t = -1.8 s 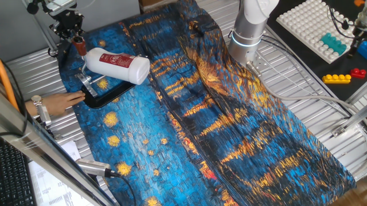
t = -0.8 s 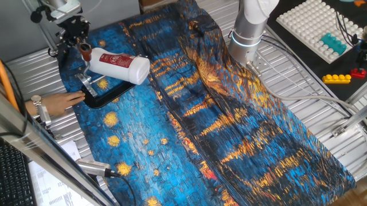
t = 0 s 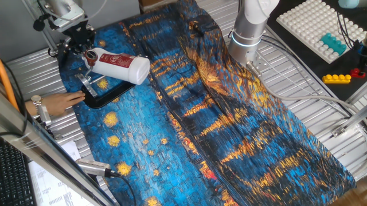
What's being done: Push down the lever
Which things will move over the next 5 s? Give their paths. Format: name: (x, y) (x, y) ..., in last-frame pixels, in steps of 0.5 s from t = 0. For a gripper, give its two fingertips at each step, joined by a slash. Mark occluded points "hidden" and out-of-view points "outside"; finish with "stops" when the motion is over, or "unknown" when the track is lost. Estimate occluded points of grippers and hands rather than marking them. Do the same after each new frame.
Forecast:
lever with red-brown handle: (89, 60) (92, 62) (94, 65) (96, 67) (97, 68) (97, 68) (97, 68) (97, 68) (99, 70) (102, 76) (104, 78)
red toy brick: (358, 73) (357, 70) (357, 68) (357, 63) (358, 56) (359, 48) (357, 45) (354, 44) (351, 43) stops
gripper: (89, 53)/(84, 56) (92, 57)/(88, 59) (94, 59)/(89, 62) (96, 62)/(92, 64) (96, 63)/(92, 65) (96, 63)/(92, 65) (97, 63)/(92, 65) (96, 63)/(92, 65) (97, 66)/(93, 69) (99, 72)/(95, 75) (100, 76)/(99, 77)

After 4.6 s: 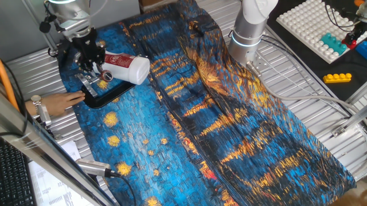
lever with red-brown handle: (103, 77) (105, 78) (106, 80) (107, 82) (109, 85) (111, 88) (113, 91) (114, 94) (114, 96) (115, 97) (115, 99)
gripper: (99, 72)/(95, 74) (100, 76)/(98, 77) (103, 74)/(102, 76) (106, 75)/(102, 78) (109, 79)/(106, 82) (111, 83)/(107, 86) (113, 88)/(109, 91) (114, 91)/(110, 94) (115, 94)/(111, 96) (116, 97)/(113, 99) (118, 99)/(114, 101)

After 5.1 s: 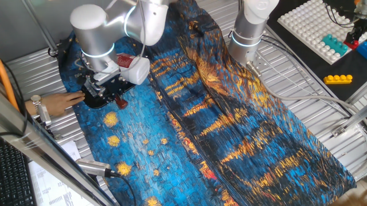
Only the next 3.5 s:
gripper: (119, 100)/(115, 103) (117, 102)/(117, 102) (113, 93)/(113, 93) (105, 86)/(105, 86) (97, 81)/(97, 81) (94, 76)/(94, 76) (94, 65)/(94, 65) (102, 58)/(102, 58)

